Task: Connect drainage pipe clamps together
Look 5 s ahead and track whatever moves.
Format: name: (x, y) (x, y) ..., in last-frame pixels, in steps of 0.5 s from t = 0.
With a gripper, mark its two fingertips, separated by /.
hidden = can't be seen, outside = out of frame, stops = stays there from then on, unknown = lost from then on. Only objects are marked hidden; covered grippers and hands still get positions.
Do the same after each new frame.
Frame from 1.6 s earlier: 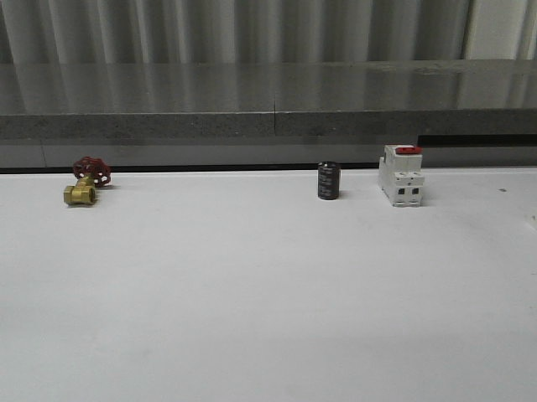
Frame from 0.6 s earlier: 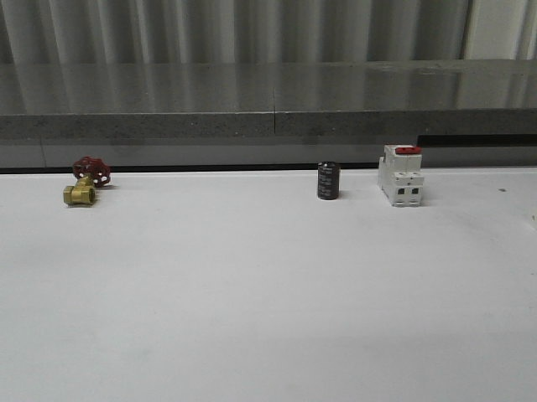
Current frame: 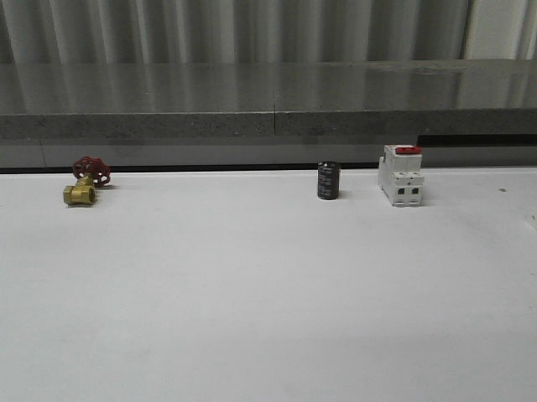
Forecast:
white half-ring pipe clamp: hidden hidden hidden hidden hidden hidden hidden hidden (45, 186) (128, 230) (183, 254)
robot's left gripper: outside outside outside outside outside outside outside outside outside (102, 237)/(116, 236) (148, 248)/(162, 247)

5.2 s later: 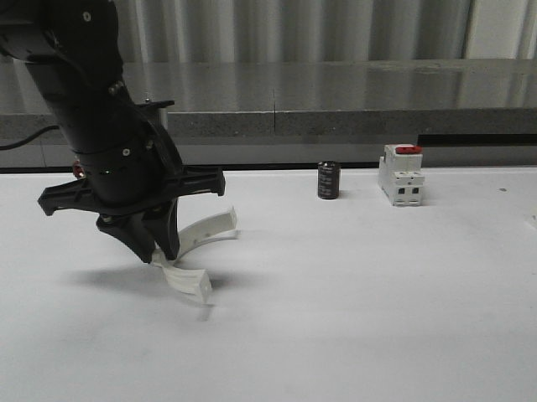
white half-ring pipe clamp: (193, 255) (194, 257) (191, 263) (188, 268) stops
robot's left gripper: (153, 259)/(167, 258) (155, 263)/(168, 262) (138, 267)/(181, 264) (132, 241)/(189, 238) outside/(49, 75) outside outside stops

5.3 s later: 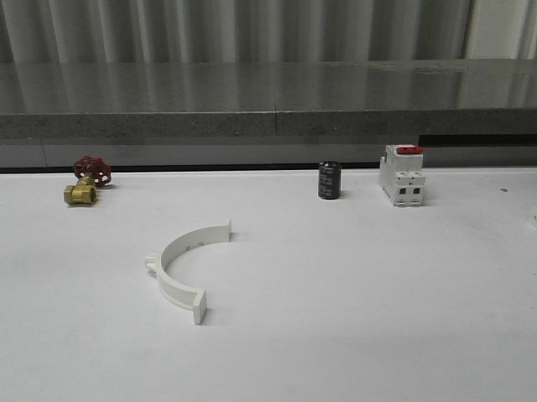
white half-ring pipe clamp: hidden hidden hidden hidden hidden (472, 193) (375, 195) (346, 194) (321, 190) (289, 220) (251, 263)
robot's right gripper: outside outside outside outside outside (496, 175)/(515, 177) (385, 193)/(406, 192) (371, 189)/(392, 189) (339, 182)/(359, 184) (290, 240)/(310, 243) (275, 262)/(295, 264)

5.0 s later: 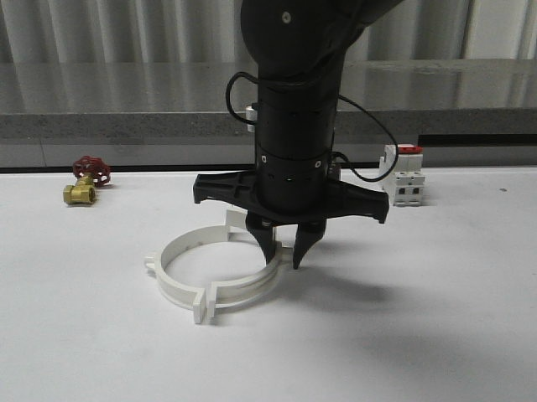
robot's right gripper: (275, 262)/(295, 264) (275, 262)/(295, 265) (274, 270)/(294, 274) (270, 273)/(297, 278) (278, 275)/(328, 281) (248, 211)/(297, 212) (293, 18)/(348, 20) outside outside stops

